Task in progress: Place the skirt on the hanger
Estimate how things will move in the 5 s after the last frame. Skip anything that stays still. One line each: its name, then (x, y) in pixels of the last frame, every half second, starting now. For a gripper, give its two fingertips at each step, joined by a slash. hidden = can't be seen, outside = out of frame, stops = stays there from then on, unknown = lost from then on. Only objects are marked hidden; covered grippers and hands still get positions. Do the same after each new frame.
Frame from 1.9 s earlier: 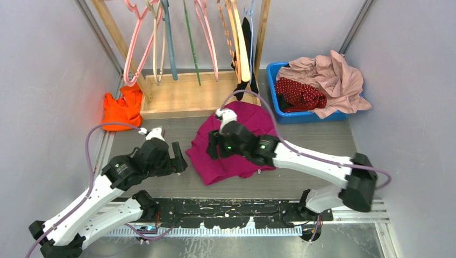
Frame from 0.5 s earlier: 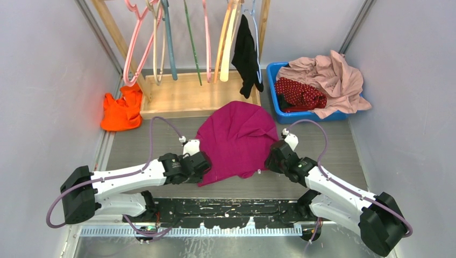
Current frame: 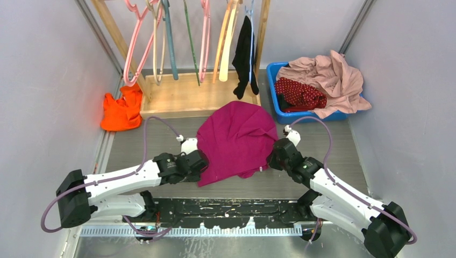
magenta pleated skirt: (235, 143) (235, 143) (235, 143) (237, 143) (233, 134) (215, 94) (216, 132) (215, 148) stops
robot's left gripper: (193, 175)/(199, 175) (195, 182)/(203, 182) (202, 182)/(202, 181) (201, 148)/(201, 148) (184, 111)/(184, 111) (178, 76)/(178, 76) (176, 156)/(177, 156) (178, 175)/(181, 173) (169, 166)/(176, 164) (164, 158)/(183, 155) (163, 156)/(184, 154)
robot's right gripper: (268, 159)/(269, 159) (268, 160)/(269, 160) (267, 161)/(269, 161) (265, 132)/(267, 132) (260, 87)/(261, 87) (243, 55)/(244, 55) (249, 141)/(250, 141) (245, 170)/(250, 169) (240, 134)/(249, 132) (228, 84)/(239, 81) (216, 55)/(228, 53)

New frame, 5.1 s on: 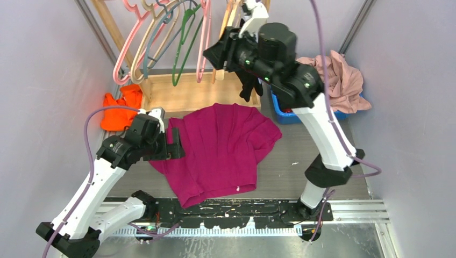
pink plastic hanger: (204, 37) (204, 37) (204, 37) (202, 37) (204, 37) (207, 37) (211, 36) (212, 36) (215, 37) (221, 41) (243, 83)
robot's right gripper: (204, 53)/(215, 51) (196, 51)/(206, 51) (207, 46)/(217, 47) (200, 51)/(211, 52) (196, 48)/(209, 49) (200, 45)/(213, 46) (214, 42)/(220, 43) (214, 40)/(216, 40) (215, 44)/(217, 44) (222, 41)/(224, 40) (268, 86)/(270, 86)

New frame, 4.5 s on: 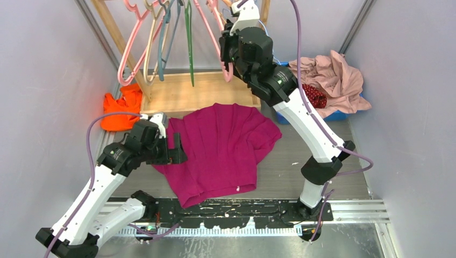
pink plastic hanger: (219, 38) (241, 80) (263, 122) (285, 162) (293, 170) (300, 177) (300, 178) (299, 180) (293, 186) (279, 196) (276, 195)
robot's left gripper: (166, 159)/(187, 158) (169, 160)/(189, 158) (196, 172)/(216, 180) (202, 183)/(222, 191) (206, 181)/(226, 192) (217, 179)/(235, 191) (229, 176)/(237, 183) (237, 174)/(237, 174) (242, 161)/(242, 161) (241, 158)/(241, 158) (239, 158)/(239, 158)
robot's right gripper: (221, 39)/(223, 39) (264, 82)/(266, 81) (288, 146)/(290, 146) (298, 171)/(299, 171) (303, 182)/(304, 182) (314, 187)/(316, 187) (315, 188)/(316, 188) (314, 189)/(316, 189) (310, 192)/(311, 192) (298, 202)/(299, 202) (292, 200)/(294, 201)

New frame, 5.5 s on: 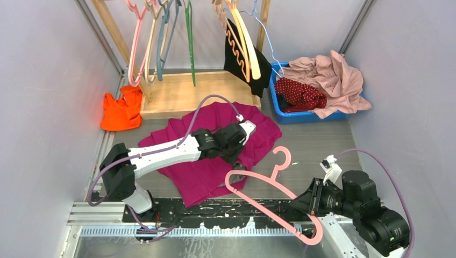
magenta pleated skirt: (212, 151) (212, 151) (212, 151) (212, 151) (213, 151) (214, 152) (214, 152) (214, 151) (215, 148) (217, 145) (218, 143)
pink plastic hanger: (274, 197) (274, 197) (273, 194) (266, 189) (259, 185) (258, 183) (257, 178) (251, 169) (253, 163) (254, 157) (255, 152)
robot's left gripper: (236, 158)/(236, 158) (235, 154)/(235, 154) (237, 157)/(237, 157) (241, 164)/(241, 164) (253, 157)/(253, 157) (252, 161)/(252, 161) (250, 164)/(250, 164) (250, 163)/(250, 163) (250, 166)/(250, 166) (217, 172)/(222, 175) (194, 178)/(210, 182)
robot's right gripper: (290, 202)/(292, 202) (290, 203)/(291, 203) (288, 200)/(289, 201) (276, 195)/(277, 196) (274, 188)/(274, 189) (275, 193)/(276, 194) (275, 186)/(276, 187) (269, 172)/(269, 173) (268, 162)/(269, 163) stops

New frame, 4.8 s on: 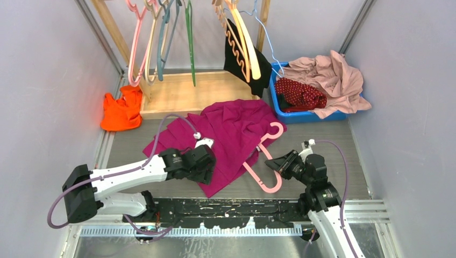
magenta pleated skirt: (217, 143) (219, 144) (220, 145) (222, 147) (224, 152) (226, 154) (226, 151) (224, 153) stops
pink plastic hanger: (255, 153) (254, 151) (253, 149) (250, 147) (244, 143) (240, 139) (239, 136) (234, 144) (234, 154) (236, 158) (236, 158)
robot's left gripper: (196, 175)/(210, 180) (203, 180)/(207, 181) (216, 178)/(216, 178) (228, 181)/(228, 181) (235, 173)/(235, 174) (236, 179)/(237, 179) (240, 180)/(240, 180) (235, 177)/(236, 177) (224, 187)/(224, 187) stops
robot's right gripper: (266, 162)/(267, 163) (266, 162)/(267, 163) (265, 161)/(266, 162) (259, 154)/(260, 155) (242, 154)/(243, 154) (243, 144)/(244, 145) (238, 143)/(239, 143) (236, 150)/(237, 151) (234, 167)/(239, 169) (237, 160)/(248, 164) (236, 157)/(246, 161)

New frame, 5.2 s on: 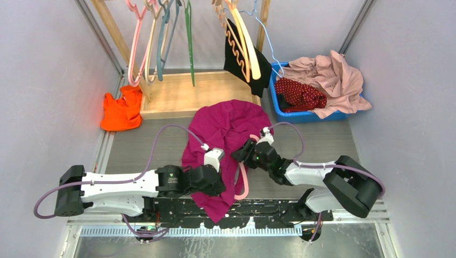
pink plastic hanger: (236, 158) (229, 156) (231, 150) (237, 148) (239, 147) (239, 151) (239, 159) (242, 157) (239, 154) (237, 151) (237, 150)
robot's left gripper: (225, 187)/(225, 188) (225, 189)/(226, 189) (229, 191)/(230, 191) (242, 187)/(242, 187) (253, 187)/(254, 187) (244, 165)/(244, 165) (233, 153)/(234, 153) (228, 194)/(229, 195) (237, 199)/(237, 199) (248, 195)/(249, 195) (252, 183)/(254, 184)
robot's right gripper: (232, 154)/(240, 158) (231, 151)/(233, 152) (231, 143)/(232, 143) (238, 141)/(239, 141) (241, 138)/(242, 138) (239, 142)/(240, 142) (242, 151)/(243, 152) (250, 143)/(251, 143) (240, 142)/(241, 142) (238, 140)/(239, 141) (236, 140)/(237, 140)

